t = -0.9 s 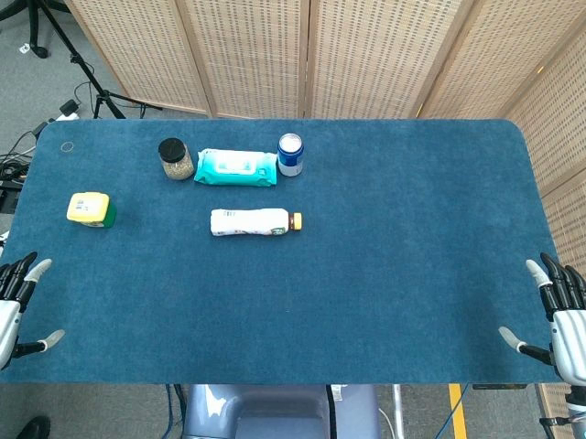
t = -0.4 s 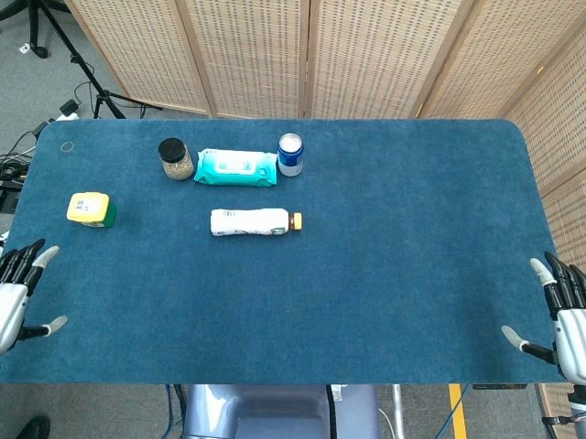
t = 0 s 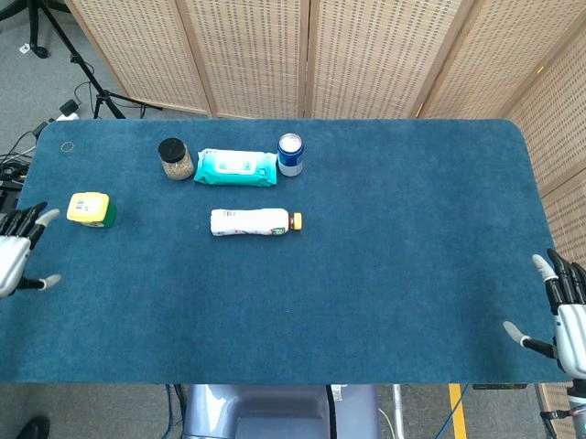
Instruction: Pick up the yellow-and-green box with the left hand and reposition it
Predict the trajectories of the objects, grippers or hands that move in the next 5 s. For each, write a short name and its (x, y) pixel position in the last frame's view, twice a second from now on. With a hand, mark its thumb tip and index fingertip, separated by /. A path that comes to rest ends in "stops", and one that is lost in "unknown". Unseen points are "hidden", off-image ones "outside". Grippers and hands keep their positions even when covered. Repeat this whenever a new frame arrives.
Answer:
yellow-and-green box: (91, 209) (91, 209) (91, 209) (90, 211) (85, 211) (112, 242) (116, 263) (111, 272) (111, 272) (111, 270) (114, 264)
left robot hand: (60, 277)/(59, 211) (80, 248)/(82, 189) (92, 238)/(94, 183) (96, 230)/(97, 188) (88, 227)/(91, 190) (114, 260)/(122, 220) (118, 282)/(125, 240) (116, 290)/(119, 246) (121, 294)/(125, 237) (120, 291)/(122, 235) (125, 280)/(125, 238)
right robot hand: (504, 323)/(534, 256) (503, 317)/(531, 251) (504, 314)/(531, 249) (504, 311)/(531, 247) (501, 312)/(528, 247) (501, 313)/(530, 248) (503, 314)/(532, 248) (505, 315)/(535, 248) (507, 315)/(539, 248) (509, 314)/(543, 248) (510, 313)/(545, 247)

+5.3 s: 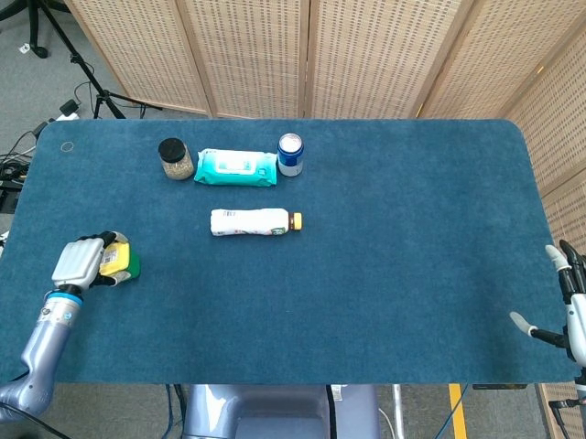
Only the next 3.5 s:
yellow-and-green box: (116, 261) (141, 249) (152, 264) (143, 271) (143, 271) (144, 270) (148, 266) (154, 262)
left robot hand: (128, 274)/(127, 241) (138, 262)/(136, 228) (150, 282)/(146, 240) (147, 294)/(142, 233) (152, 296)/(164, 238) (157, 286)/(166, 238) (160, 282)/(163, 244) (160, 275)/(156, 237)
right robot hand: (511, 313)/(547, 246) (508, 314)/(543, 247) (512, 314)/(548, 246) (515, 314)/(553, 246) (516, 315)/(554, 247) (517, 313)/(558, 245) stops

